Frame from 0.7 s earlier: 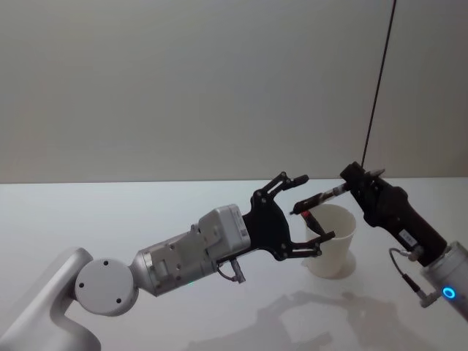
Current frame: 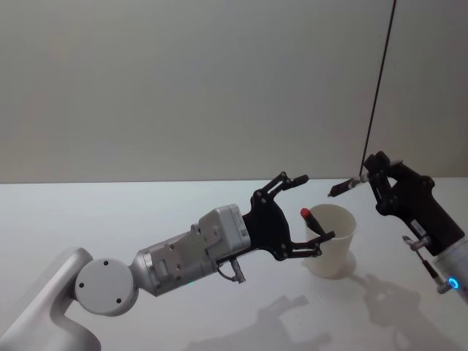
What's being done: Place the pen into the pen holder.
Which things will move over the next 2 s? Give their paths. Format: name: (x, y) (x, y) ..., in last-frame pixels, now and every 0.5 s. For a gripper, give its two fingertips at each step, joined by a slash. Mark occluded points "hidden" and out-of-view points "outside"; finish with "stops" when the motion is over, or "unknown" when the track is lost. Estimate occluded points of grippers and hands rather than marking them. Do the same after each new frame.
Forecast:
black and white pen: (363, 178) (360, 186) (354, 189) hidden hidden
right gripper: (369, 161)/(378, 156) (363, 168)/(371, 162) (355, 171)/(363, 167) (343, 178)/(364, 168) (331, 185)/(364, 170)

